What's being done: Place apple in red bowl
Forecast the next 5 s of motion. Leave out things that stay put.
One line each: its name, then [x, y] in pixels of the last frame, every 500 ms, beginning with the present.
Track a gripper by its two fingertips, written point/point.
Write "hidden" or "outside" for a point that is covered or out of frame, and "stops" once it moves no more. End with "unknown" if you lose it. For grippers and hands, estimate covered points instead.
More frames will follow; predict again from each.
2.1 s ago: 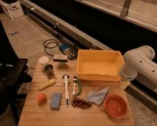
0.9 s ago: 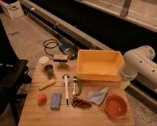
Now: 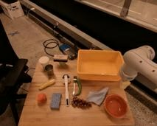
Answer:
robot's right gripper: [122, 90]/[118, 75] [125, 86]/[119, 71] [113, 85]/[106, 70] [101, 88]/[92, 74] [101, 88]/[92, 73] [89, 88]/[79, 74] [72, 92]/[60, 80] [72, 92]/[60, 81] [63, 94]/[51, 85] [52, 98]/[39, 90] [51, 99]/[38, 90]

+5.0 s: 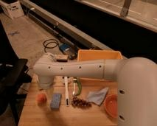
red apple: [42, 99] [42, 99] [42, 99] [41, 99] [42, 98] [46, 94] [53, 87] [64, 83] [69, 83] [74, 82] [89, 84]
robot's right gripper: [51, 99]/[38, 90] [49, 100]/[37, 92] [45, 101]/[33, 93] [46, 102]/[35, 95] [45, 102]/[39, 98] [42, 98]/[41, 97] [50, 89]/[49, 88] [68, 84]/[67, 83] [71, 84]/[70, 83] [74, 83]/[74, 82] [91, 82]/[90, 81]

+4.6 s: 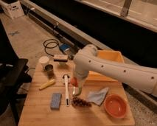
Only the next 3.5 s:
red apple: [75, 82] [92, 85] [109, 88] [113, 92] [114, 95] [115, 98] [117, 100] [117, 106]
robot's right gripper: [77, 82]/[76, 81] [95, 83]/[95, 81] [113, 90]/[113, 88] [113, 90]/[113, 89] [115, 95]/[115, 94] [116, 106]/[115, 95] [119, 111]/[119, 94] [123, 109]/[124, 92]

